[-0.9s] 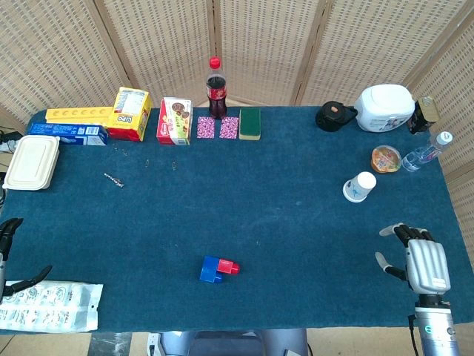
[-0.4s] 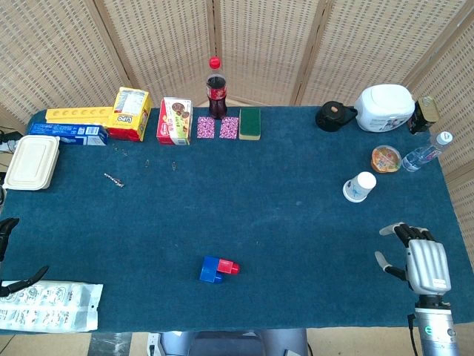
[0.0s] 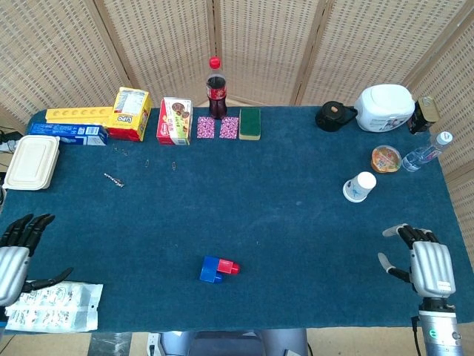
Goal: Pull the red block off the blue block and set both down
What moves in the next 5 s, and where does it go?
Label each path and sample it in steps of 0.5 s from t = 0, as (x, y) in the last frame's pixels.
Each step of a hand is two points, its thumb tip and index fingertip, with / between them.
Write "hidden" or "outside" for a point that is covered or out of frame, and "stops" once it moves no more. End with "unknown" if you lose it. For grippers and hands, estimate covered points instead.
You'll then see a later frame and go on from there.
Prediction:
blue block: (211, 270) (211, 270) (211, 270) (211, 270) (213, 271) (222, 242) (240, 224) (268, 222) (284, 225) (290, 225) (291, 225)
red block: (228, 267) (228, 267) (228, 267) (228, 267) (231, 268) (240, 238) (259, 223) (287, 223) (301, 226) (308, 225) (310, 224)
left robot hand: (73, 268)/(54, 216) (129, 279)/(138, 224) (178, 281)/(193, 235) (196, 284)/(208, 245) (212, 286)/(221, 253) (222, 257)/(229, 225) (236, 238)/(250, 207) (262, 236)/(278, 205) (276, 238)/(293, 207) (284, 238)/(299, 207) (284, 239)/(300, 207)
right robot hand: (379, 254)/(383, 234) (382, 255)/(387, 235) (387, 257)/(392, 238) (395, 259)/(401, 240) (398, 261)/(405, 243) (374, 259)/(379, 239) (336, 255)/(338, 227) (317, 245)/(318, 216) (310, 238)/(311, 211) (308, 236)/(307, 211) (307, 233)/(307, 213)

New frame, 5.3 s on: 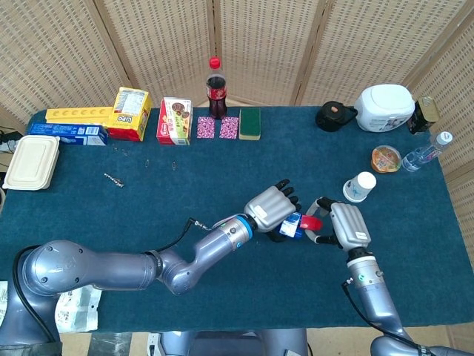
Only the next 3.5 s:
blue block: (292, 225) (279, 221) (240, 213) (220, 218) (213, 226) (208, 227) stops
red block: (311, 223) (322, 220) (320, 229) (312, 243) (308, 252) stops
left robot hand: (284, 240)/(300, 208) (273, 235)/(290, 204) (236, 228)/(247, 196) (216, 233)/(224, 200) (209, 240)/(218, 200) (189, 240)/(198, 189) (142, 245)/(137, 192) (80, 259)/(54, 207)
right robot hand: (307, 231)/(307, 214) (320, 227)/(321, 211) (319, 237)/(318, 221) (326, 238)/(323, 218) (342, 236)/(341, 211) (358, 235)/(358, 209) (366, 238)/(366, 213) (370, 244)/(370, 220)

